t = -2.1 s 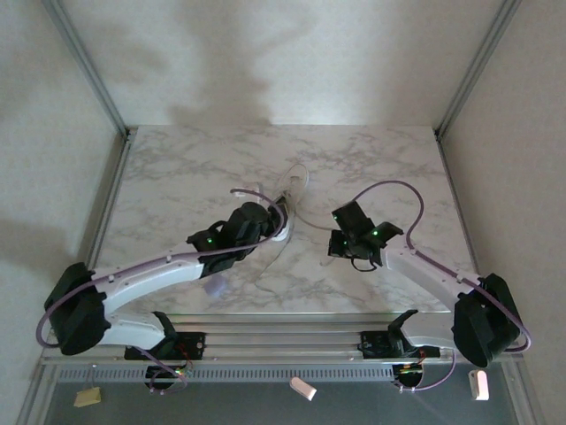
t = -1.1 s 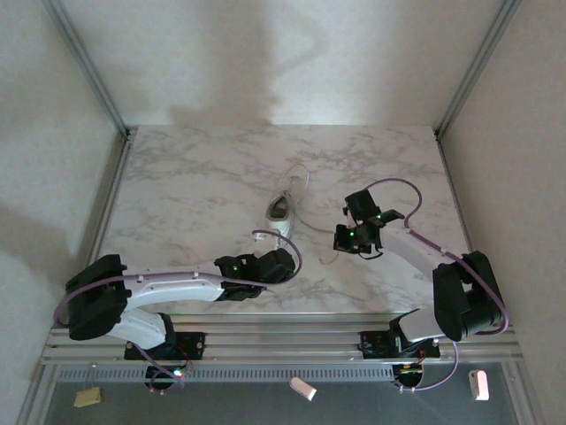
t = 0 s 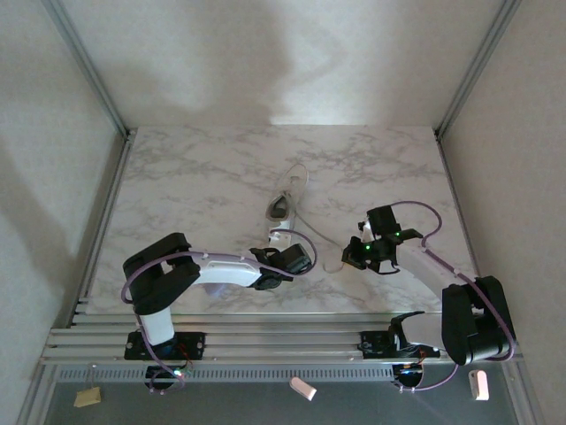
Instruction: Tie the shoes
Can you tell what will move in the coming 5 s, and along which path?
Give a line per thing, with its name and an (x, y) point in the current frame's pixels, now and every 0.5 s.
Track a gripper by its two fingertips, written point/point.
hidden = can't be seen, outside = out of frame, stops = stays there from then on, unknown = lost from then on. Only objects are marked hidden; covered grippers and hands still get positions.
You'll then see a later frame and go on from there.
cream shoelace: (298, 216) (298, 216) (304, 215) (308, 214) (307, 214) (306, 214) (305, 214) (307, 213) stops
robot's left gripper: (271, 259)/(286, 261) (283, 261)/(283, 261) (321, 223)/(321, 223) (334, 202)/(334, 202) (321, 230)/(328, 233) (309, 209)/(328, 212) (291, 209)/(304, 210) (294, 214)/(316, 227) (324, 222)/(338, 242) (335, 223)/(347, 239) (334, 216)/(334, 216)
robot's right gripper: (343, 260)/(344, 261) (344, 261)/(345, 261) (347, 262)/(348, 263) (348, 261)/(349, 262) (352, 258)/(353, 258) (351, 257)/(351, 257) (344, 238)/(344, 238) (349, 227)/(349, 227) (350, 219)/(350, 220) (347, 221)/(347, 221) (347, 219)/(351, 225)

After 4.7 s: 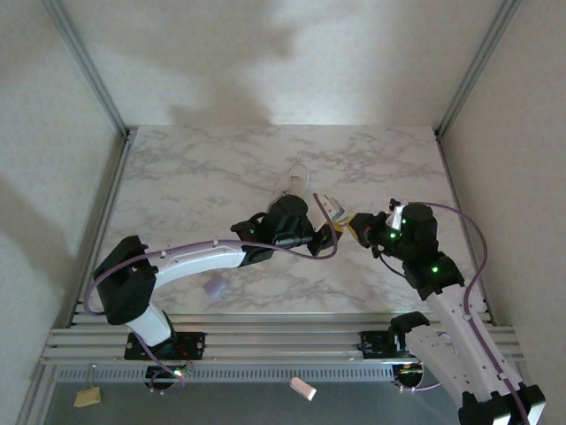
cream shoelace: (310, 210) (307, 208) (306, 203) (306, 202) (305, 201) (305, 200) (305, 197) (306, 198) (308, 202) (307, 205) (307, 207)
robot's left gripper: (338, 225)/(342, 231) (329, 202)/(329, 202) (330, 183)/(330, 183) (326, 178)/(326, 178) (325, 175)/(325, 175) (324, 174)/(324, 174) (321, 172)/(321, 172) (318, 169)/(318, 169) (324, 185)/(324, 185) (320, 196)/(320, 196) (317, 187)/(317, 187)
robot's right gripper: (347, 221)/(347, 221) (354, 221)/(361, 229) (330, 244)/(338, 249) (307, 230)/(320, 231) (305, 218)/(318, 218) (311, 220)/(319, 220) (315, 214)/(316, 214) (324, 218)/(324, 217) (326, 220)/(326, 220) (329, 223)/(330, 223) (329, 238)/(329, 238)

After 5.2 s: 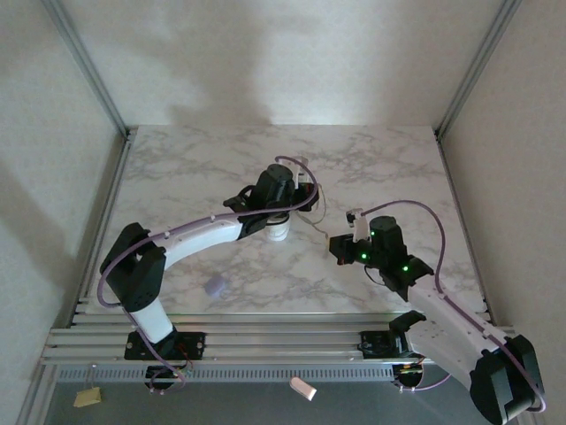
robot's left gripper: (317, 189)/(317, 189) (324, 196)/(324, 196) (311, 202)/(311, 202) (311, 209)/(311, 209) (307, 220)/(307, 220) (307, 217)/(307, 217) (310, 206)/(310, 206) (315, 200)/(315, 200) (316, 196)/(316, 196) (313, 195)/(313, 195) (307, 187)/(307, 187)
robot's right gripper: (328, 241)/(328, 241) (324, 248)/(324, 248) (332, 240)/(333, 240) (330, 242)/(331, 242) (333, 244)/(334, 244) (334, 234)/(335, 234) (336, 221)/(336, 221) (343, 213)/(344, 213) (350, 200)/(366, 204) (339, 222)/(348, 225) (313, 225)/(318, 227)

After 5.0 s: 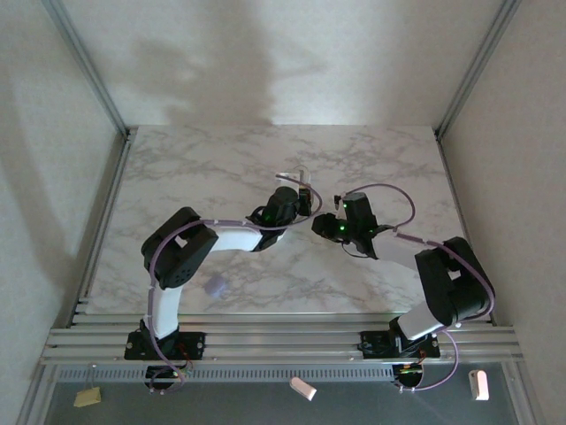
robot's left gripper: (306, 187)/(306, 187) (308, 185)/(308, 185) (312, 179)/(312, 179) (311, 180)/(311, 180) (310, 178)/(310, 178) (309, 188)/(309, 188) (309, 181)/(309, 181) (307, 178)/(307, 178) (303, 188)/(303, 188) (310, 202)/(310, 202) (306, 217)/(306, 217)
robot's right gripper: (313, 225)/(318, 227) (298, 229)/(303, 230) (293, 226)/(298, 225) (287, 221)/(293, 219) (288, 220)/(289, 220) (298, 225)/(298, 225) (314, 224)/(318, 224) (324, 212)/(339, 212) (333, 224)/(342, 224) (341, 241)/(341, 241) (350, 242)/(350, 242)

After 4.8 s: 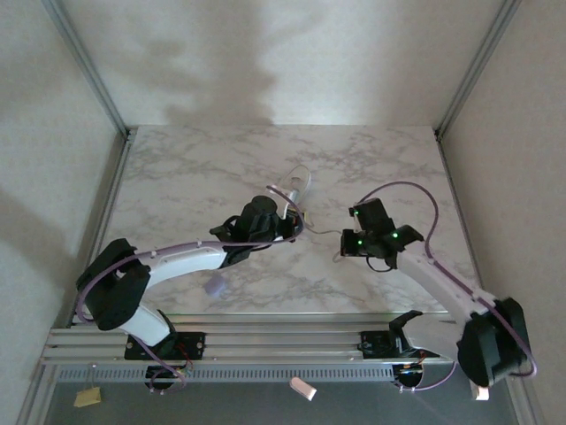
robot's left gripper: (304, 214)/(304, 214) (302, 224)/(302, 224) (299, 214)/(299, 214) (302, 206)/(302, 206) (306, 197)/(306, 197) (306, 190)/(306, 190) (301, 190)/(301, 190) (300, 191)/(310, 192) (298, 188)/(312, 191) (291, 180)/(308, 182) (240, 195)/(257, 194)
robot's right gripper: (344, 244)/(345, 244) (354, 244)/(354, 244) (353, 237)/(353, 237) (350, 225)/(350, 226) (352, 213)/(353, 213) (359, 207)/(369, 209) (332, 218)/(338, 220) (333, 214)/(339, 216) (339, 224)/(345, 226) (310, 238)/(316, 237) (288, 234)/(300, 228)

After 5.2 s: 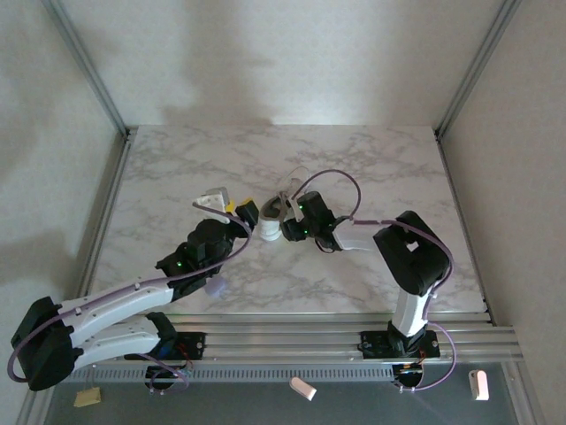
robot's left gripper: (233, 200)/(250, 198) (232, 203)/(249, 201) (229, 209)/(247, 207) (235, 221)/(253, 220) (262, 228)/(273, 229) (280, 224)/(289, 224) (280, 225)/(290, 225) (275, 223)/(285, 223) (280, 220)/(280, 220) (279, 220)/(279, 220) (280, 221)/(285, 221)
robot's right gripper: (285, 227)/(297, 221) (283, 218)/(291, 214) (288, 215)/(289, 215) (294, 229)/(294, 229) (302, 219)/(302, 219) (304, 209)/(304, 209) stops

